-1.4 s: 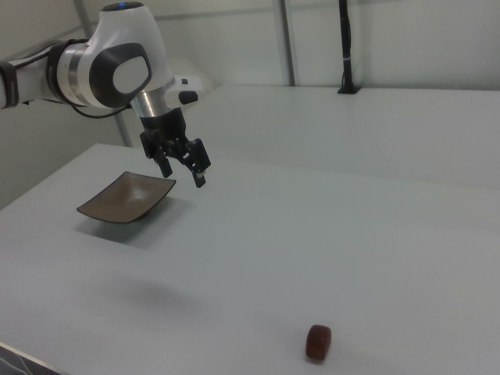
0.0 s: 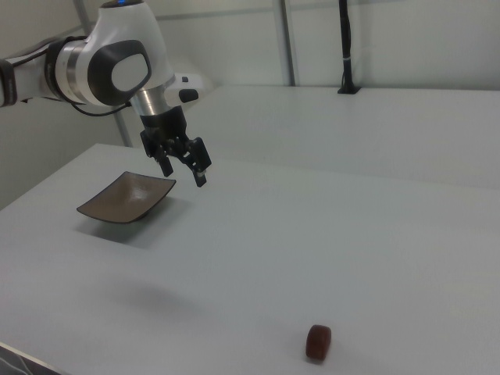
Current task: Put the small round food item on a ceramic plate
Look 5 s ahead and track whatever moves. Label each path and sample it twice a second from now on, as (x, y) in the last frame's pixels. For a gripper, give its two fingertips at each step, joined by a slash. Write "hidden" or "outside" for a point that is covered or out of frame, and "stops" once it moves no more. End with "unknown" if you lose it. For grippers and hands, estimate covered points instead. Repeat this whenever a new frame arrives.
small reddish-brown food item: (318, 342) (318, 342) (318, 342) (318, 342) (318, 342) (319, 343) (303, 318) (277, 279) (234, 245) (191, 219) (160, 200)
gripper: (202, 184)/(171, 175) (237, 206)/(205, 196) (274, 237)/(233, 232) (312, 275)/(266, 273) (336, 320)/(291, 315) (338, 350)/(307, 347) (331, 349)/(317, 347) (300, 290)/(287, 289) (237, 255)/(228, 253) (190, 221)/(184, 216) (155, 198)/(151, 191)

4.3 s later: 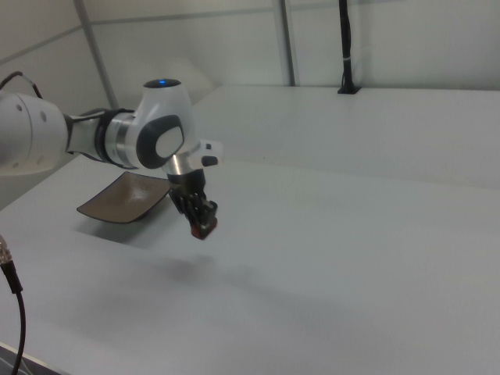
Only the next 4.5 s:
small reddish-brown food item: (204, 227) (173, 208) (143, 188) (130, 191) (131, 202) stops
gripper: (207, 236)/(199, 232) (170, 208)/(165, 202) (138, 186)/(134, 180) (120, 201)/(117, 193) (126, 203)/(115, 182) (121, 194)/(102, 178) (132, 201)/(104, 197) (155, 207)/(127, 203) (174, 199)/(146, 190) (177, 203)/(148, 193)

